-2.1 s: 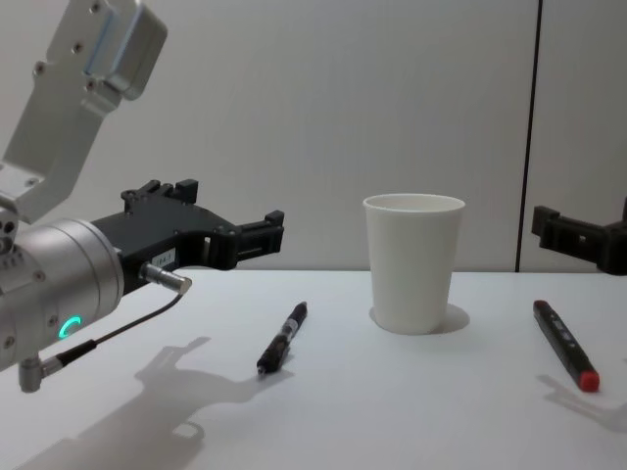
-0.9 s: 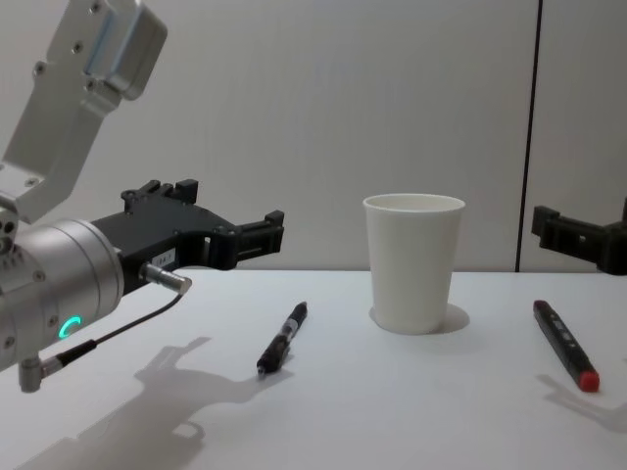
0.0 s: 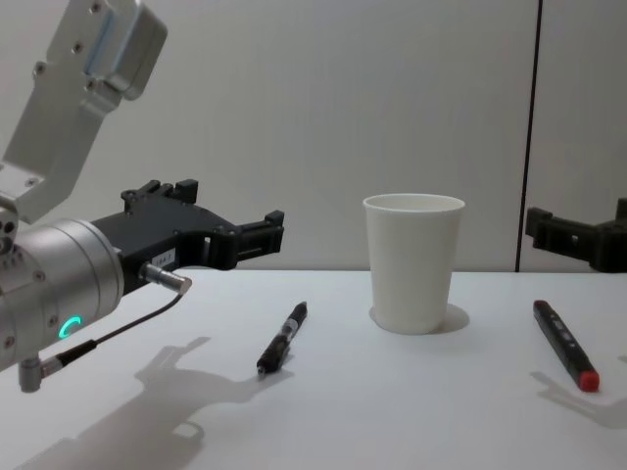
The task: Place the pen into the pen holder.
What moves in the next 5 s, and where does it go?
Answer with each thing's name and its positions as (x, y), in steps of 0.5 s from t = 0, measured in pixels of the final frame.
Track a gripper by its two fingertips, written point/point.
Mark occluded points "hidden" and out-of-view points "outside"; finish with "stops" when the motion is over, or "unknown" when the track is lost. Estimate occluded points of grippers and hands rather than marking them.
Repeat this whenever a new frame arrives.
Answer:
right gripper: (531, 224)/(623, 211) (527, 223)/(617, 215) (539, 213)/(623, 208) (541, 211)/(623, 204) (530, 239)/(610, 227) (518, 266)/(599, 252) (507, 296)/(588, 280) (494, 313)/(574, 297) (484, 317)/(565, 302) (480, 319)/(562, 303) (483, 321)/(560, 306)

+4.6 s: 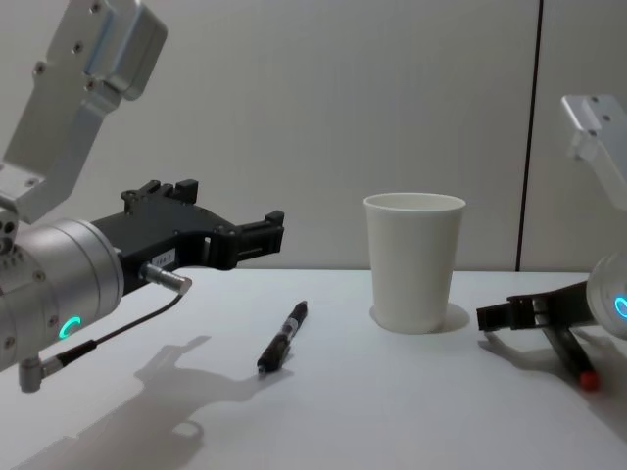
black marker with red ends: (565, 345) (565, 345) (565, 345) (564, 345) (563, 346) (559, 347) (557, 346) (556, 346) (550, 314) (541, 274) (543, 206)
right gripper: (480, 319)/(561, 304) (484, 321)/(559, 306) (488, 323)/(557, 309) (495, 324)/(553, 312) (503, 323)/(546, 315) (511, 323)/(539, 318) (519, 324)/(535, 319) (520, 324)/(535, 319) (515, 293)/(530, 289) (507, 254)/(524, 250) (510, 188)/(530, 185)

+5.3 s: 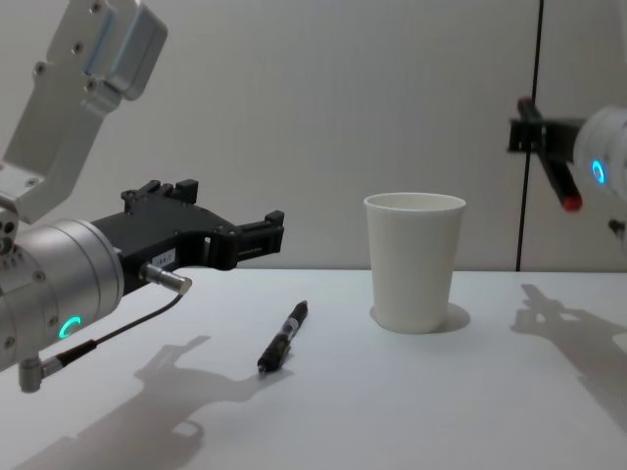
black marker with red ends: (549, 154) (497, 83) (448, 28) (416, 36) (419, 59) (414, 93) (410, 128) (410, 150) (414, 164) (418, 179) (424, 205)
right gripper: (516, 137)/(538, 134) (471, 63)/(493, 60) (426, 4)/(448, 1) (396, 11)/(417, 8) (397, 37)/(418, 34) (391, 73)/(413, 70) (386, 110)/(408, 107) (387, 132)/(409, 129) (392, 146)/(413, 143) (394, 155)/(421, 151) (385, 147)/(440, 139)

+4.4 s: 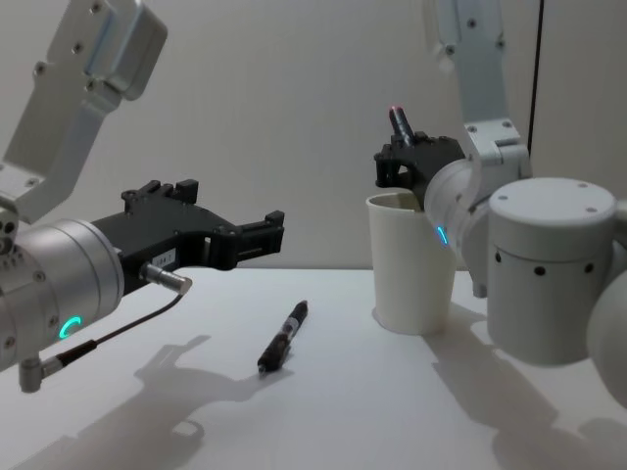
black marker with red ends: (417, 174) (423, 200) (428, 226) (431, 242) stops
left gripper: (277, 231)/(189, 193) (277, 231)/(189, 193) (277, 231)/(189, 193) (277, 231)/(189, 193) (277, 231)/(189, 193) (277, 231)/(189, 193) (277, 231)/(189, 193) (277, 231)/(189, 193) (277, 232)/(189, 194) (276, 239)/(188, 201) (270, 266)/(185, 236)
right gripper: (396, 157)/(417, 154) (387, 148)/(436, 142) (378, 140)/(455, 130) (397, 136)/(489, 123) (458, 138)/(546, 125) (518, 140)/(603, 126) (529, 164)/(615, 149) (536, 192)/(625, 179) (537, 215)/(625, 204) (538, 220)/(625, 209) (538, 221)/(625, 211)

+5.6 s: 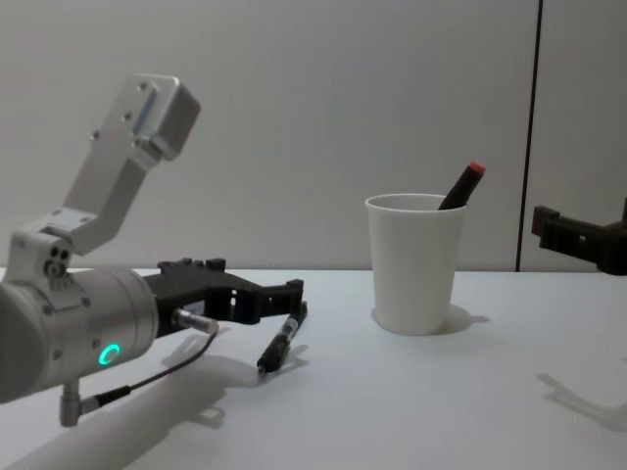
left gripper: (298, 297)/(218, 271) (304, 319)/(226, 294) (307, 336)/(230, 309) (308, 342)/(232, 315) (307, 341)/(233, 316) (305, 339)/(234, 318) (304, 337)/(235, 320) (291, 335)/(246, 323) (276, 332)/(257, 327) (279, 333)/(255, 327) (286, 335)/(250, 326)

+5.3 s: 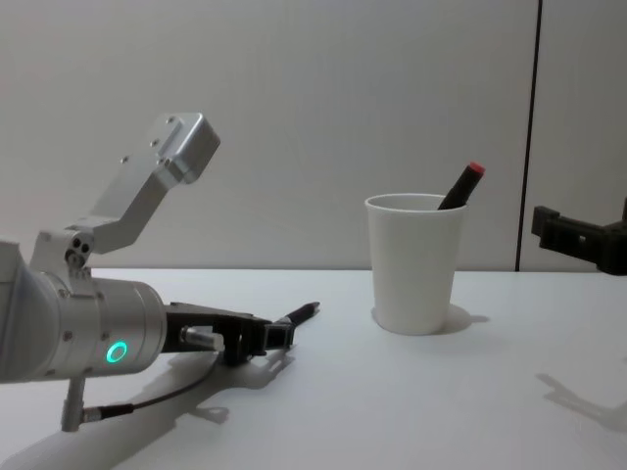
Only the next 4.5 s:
black ballpoint pen: (272, 335) (272, 335) (272, 335) (272, 335) (272, 335) (272, 335) (272, 335) (272, 335) (268, 323) (257, 289)
left gripper: (290, 336)/(247, 325) (302, 337)/(234, 322) (308, 337)/(230, 322) (304, 338)/(234, 325) (294, 339)/(244, 328) (287, 339)/(251, 330) (281, 338)/(257, 332) (277, 338)/(261, 333) (273, 327)/(257, 322) (261, 293)/(244, 288)

